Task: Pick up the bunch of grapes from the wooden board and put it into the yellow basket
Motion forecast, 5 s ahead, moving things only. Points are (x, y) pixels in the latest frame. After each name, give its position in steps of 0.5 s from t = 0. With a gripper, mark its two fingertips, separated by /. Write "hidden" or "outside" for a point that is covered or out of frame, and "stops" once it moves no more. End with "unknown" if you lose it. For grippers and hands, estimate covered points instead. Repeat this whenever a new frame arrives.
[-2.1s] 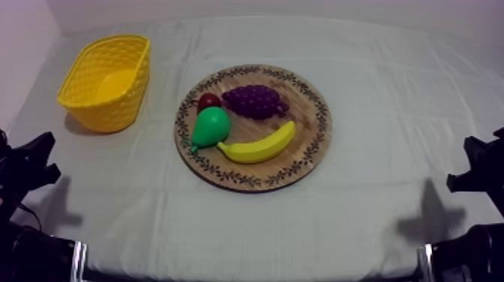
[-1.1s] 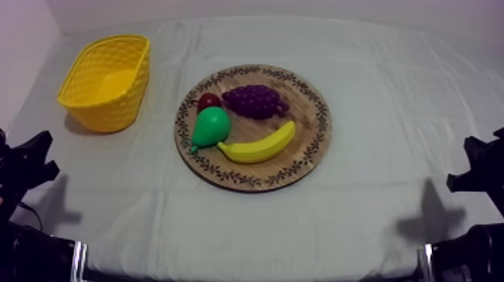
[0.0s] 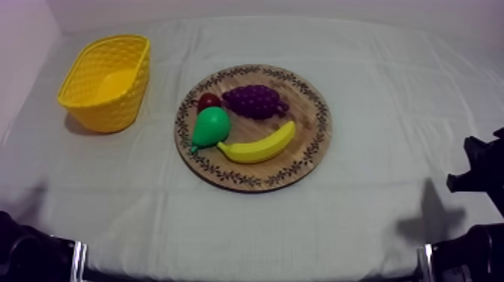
robot's left gripper: outside (26, 29)/(26, 29) outside outside outside outside (228, 6)/(231, 11) (200, 11)/(226, 54) (217, 31)/(240, 75) (229, 59)/(247, 100) (240, 70)/(257, 110)

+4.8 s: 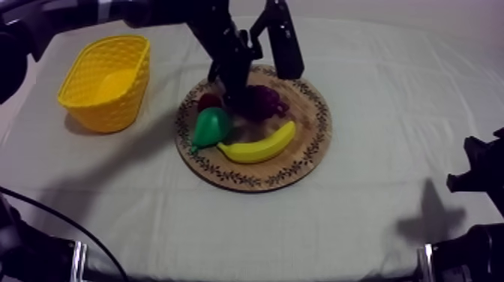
purple bunch of grapes: (254, 102) (254, 102) (254, 102) (255, 101) (250, 88) (233, 46) (169, 28) (102, 32) (89, 48) (100, 67) (107, 79)
robot's left gripper: (238, 67)/(255, 107) (239, 76)/(256, 114) (244, 83)/(261, 120) (246, 88)/(259, 114) (244, 84)/(259, 110) (232, 49)/(261, 72) (150, 17)/(187, 22) (84, 33)/(116, 30) (71, 57)/(101, 53) (87, 75)/(117, 72) (101, 77)/(131, 75)

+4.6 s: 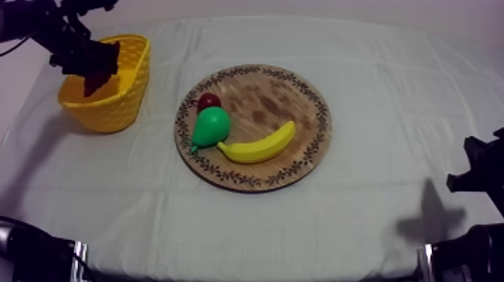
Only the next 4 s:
purple bunch of grapes: (102, 71) (109, 81) (116, 91) stops
robot's left gripper: (91, 75)/(121, 72) (101, 77)/(132, 75) (93, 77)/(135, 75) (79, 86)/(104, 85) (65, 115)/(72, 115) (59, 141)/(59, 141) (50, 145)/(50, 145) stops

